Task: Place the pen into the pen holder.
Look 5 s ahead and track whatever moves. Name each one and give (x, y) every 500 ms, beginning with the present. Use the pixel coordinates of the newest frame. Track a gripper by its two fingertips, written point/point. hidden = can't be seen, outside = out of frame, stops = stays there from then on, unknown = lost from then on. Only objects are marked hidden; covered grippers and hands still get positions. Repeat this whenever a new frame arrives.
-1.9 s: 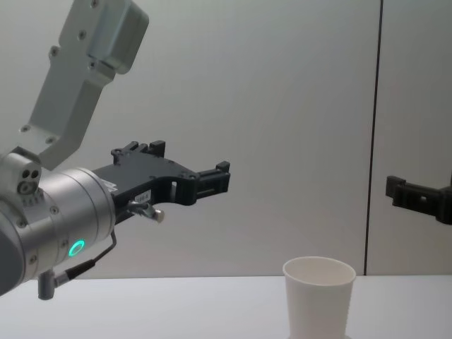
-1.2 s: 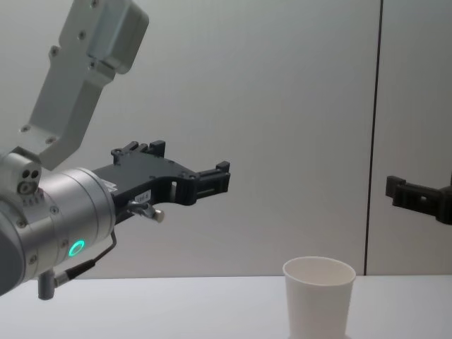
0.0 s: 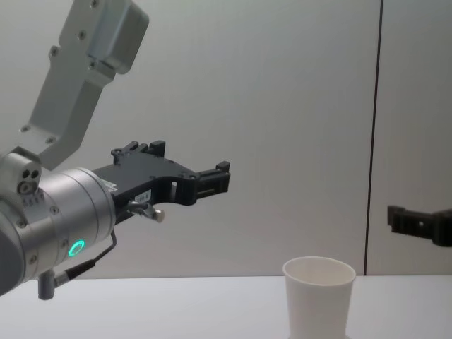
right gripper: (391, 215)/(451, 213) (412, 238)/(451, 239) (428, 261)/(451, 264) (430, 282)/(451, 284) (429, 300)/(451, 303) (425, 316)/(451, 319) (418, 329)/(451, 332) (410, 337)/(451, 338) (416, 336)/(447, 337) (423, 335)/(442, 334) (428, 333)/(438, 332)

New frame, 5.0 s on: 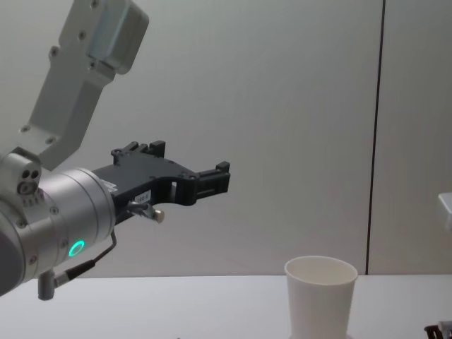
black marker with red ends: hidden (446, 326) (441, 290) (418, 245) (395, 200) (373, 198) (350, 196) (327, 194) (323, 210) (319, 224) (318, 234)
right gripper: (428, 333)/(438, 332) (424, 302)/(434, 299) (415, 256)/(426, 254) (393, 202)/(405, 201) (371, 149)/(385, 147) (351, 147)/(365, 145) (330, 145)/(344, 143) (309, 143)/(324, 141) (306, 159)/(322, 156) (303, 172)/(319, 170) (302, 182)/(318, 180)

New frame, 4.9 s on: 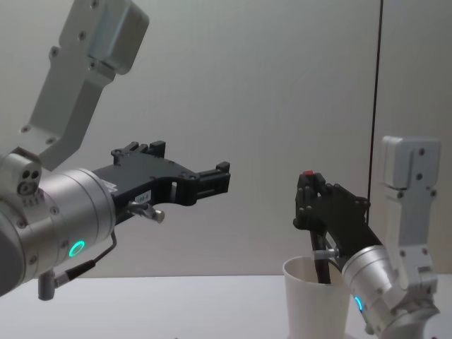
black marker with red ends: (318, 232) (317, 239) (307, 285) stops
left gripper: (159, 147)/(224, 167) (159, 147)/(224, 167) (159, 147)/(224, 167) (159, 147)/(224, 167) (159, 147)/(224, 167) (159, 147)/(224, 167) (159, 147)/(224, 167) (159, 147)/(224, 167) (159, 149)/(224, 170) (156, 156)/(222, 176) (142, 183)/(209, 198)
right gripper: (302, 181)/(318, 179) (302, 187)/(318, 185) (291, 192)/(329, 189) (291, 191)/(343, 187) (312, 189)/(369, 187) (353, 192)/(414, 191) (395, 209)/(441, 208) (433, 234)/(451, 234) (444, 247)/(451, 249) (451, 258)/(451, 260) (451, 259)/(451, 261)

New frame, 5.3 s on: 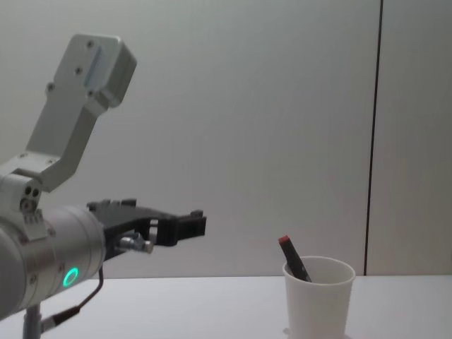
black and clear pen: hidden hidden hidden hidden hidden hidden hidden hidden hidden (178, 338) (184, 315)
left gripper: (130, 206)/(198, 217) (109, 257)/(180, 262) (102, 309)/(178, 313) (116, 333)/(191, 334) (131, 338)/(203, 338) (140, 338)/(210, 338) (147, 338)/(215, 338) (162, 338)/(205, 338) (179, 338)/(193, 338) (170, 338)/(178, 338) (167, 321)/(175, 322)

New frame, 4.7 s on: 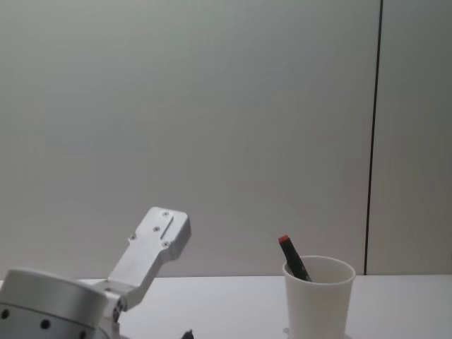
black and clear pen: (178, 338) (187, 300) (200, 258) (242, 226) (290, 204) (341, 213) (383, 235) (400, 245) (407, 249) stops
left gripper: (162, 338)/(170, 338) (170, 309)/(179, 311) (180, 274)/(191, 278) (219, 242)/(231, 246) (263, 221)/(276, 227) (313, 229)/(327, 236) (352, 249)/(367, 258) (369, 258)/(384, 266) (375, 261)/(391, 270) stops

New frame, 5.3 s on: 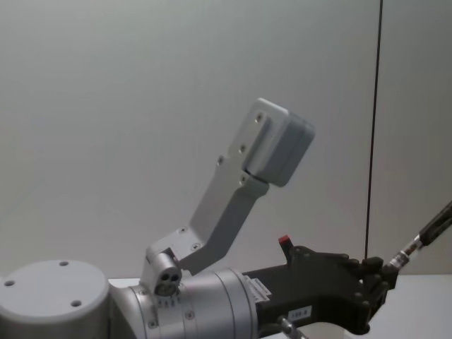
right gripper: outside outside outside outside outside (445, 204)/(451, 250) (434, 202)/(451, 249) (424, 202)/(446, 249) (427, 203)/(445, 241) (429, 205)/(444, 232) (431, 206)/(444, 227)

